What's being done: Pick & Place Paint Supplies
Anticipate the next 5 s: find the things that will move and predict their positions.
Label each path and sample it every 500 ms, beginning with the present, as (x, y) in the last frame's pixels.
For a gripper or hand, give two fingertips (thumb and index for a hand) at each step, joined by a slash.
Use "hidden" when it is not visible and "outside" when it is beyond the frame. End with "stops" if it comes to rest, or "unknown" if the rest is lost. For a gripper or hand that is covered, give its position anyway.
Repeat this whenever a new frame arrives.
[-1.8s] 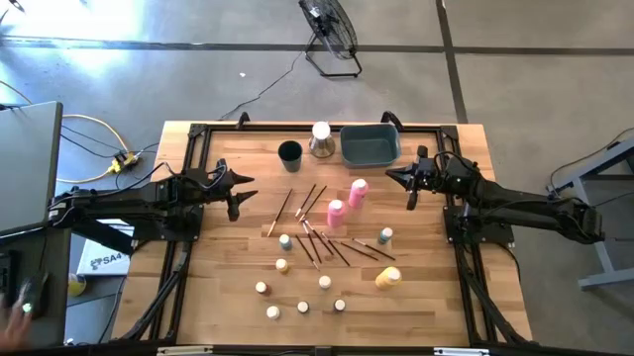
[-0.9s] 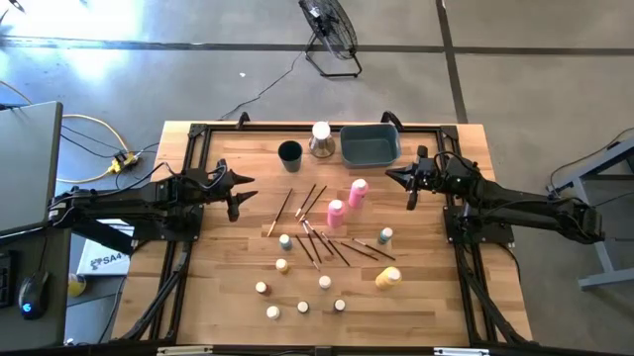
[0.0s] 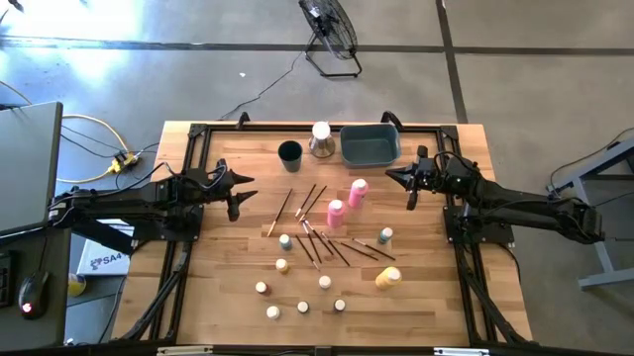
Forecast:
human hand: outside outside outside outside outside (90, 50)/(87, 57) (198, 9)/(192, 15) outside outside outside outside

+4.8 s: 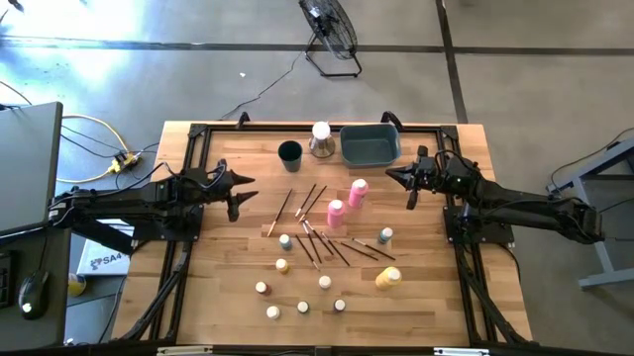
robot's right gripper: (386, 171)/(386, 171) (386, 172)/(386, 172) (386, 172)/(386, 172) (386, 172)/(386, 172) (385, 173)/(385, 173) (385, 173)/(385, 173) (380, 176)/(380, 176) (378, 180)/(380, 170) (374, 185)/(377, 169) (365, 192)/(368, 176) (361, 191)/(364, 175)

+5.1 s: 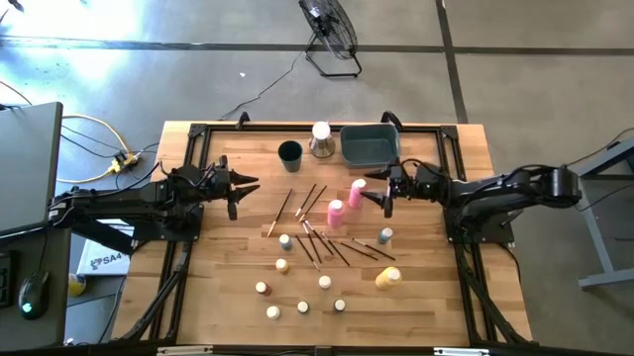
pink paint bottle: (358, 193) (358, 193) (358, 193) (358, 193) (358, 193) (358, 193) (357, 192) (357, 190) (358, 183) (362, 163) (365, 146)
robot's right gripper: (360, 192)/(363, 176) (356, 191)/(359, 175) (356, 190)/(359, 174) (356, 191)/(358, 176) (356, 190)/(359, 176) (356, 188)/(358, 178) (356, 186)/(358, 180) (357, 185)/(358, 178) (360, 176)/(361, 170) (362, 152)/(365, 145) (369, 133)/(373, 128)

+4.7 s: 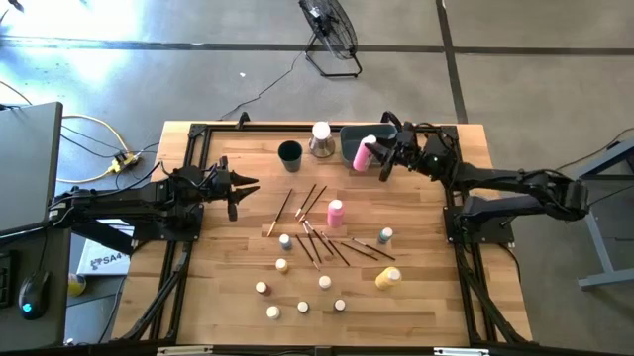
pink paint bottle: (365, 153) (366, 141) (357, 136) stops
robot's right gripper: (366, 142)/(369, 136) (366, 130)/(371, 125) (357, 124)/(362, 120) (356, 125)/(361, 121) (354, 127)/(360, 123) (354, 127)/(360, 122) (352, 130)/(360, 123) (350, 132)/(362, 121) (355, 141)/(366, 128) (365, 167)/(370, 150) (367, 202)/(364, 185)

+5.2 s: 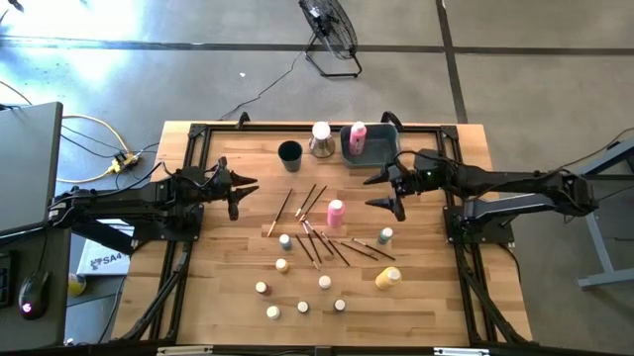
robot's right gripper: (365, 202)/(364, 184) (351, 209)/(350, 191) (344, 209)/(343, 192) (341, 214)/(339, 198) (339, 212)/(339, 195) (334, 212)/(333, 195) stops

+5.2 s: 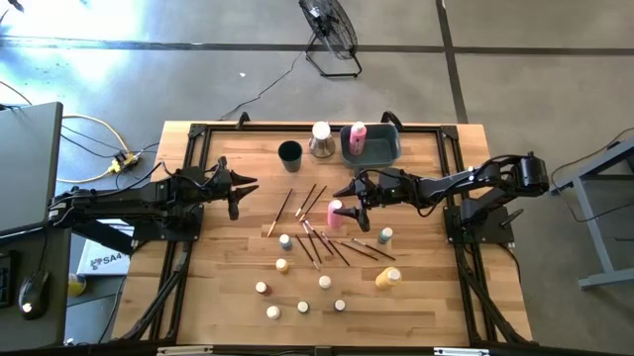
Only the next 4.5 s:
pink paint bottle: (335, 214) (335, 214) (335, 214) (335, 213) (335, 213) (335, 213) (335, 213) (344, 201) (358, 178) (370, 153)
robot's right gripper: (334, 211)/(334, 197) (334, 211)/(334, 197) (334, 211)/(334, 197) (334, 211)/(334, 197) (334, 210)/(334, 199) (334, 208)/(334, 200) (334, 207)/(333, 200) (341, 199)/(341, 192) (363, 169)/(364, 162) (373, 142)/(377, 135)

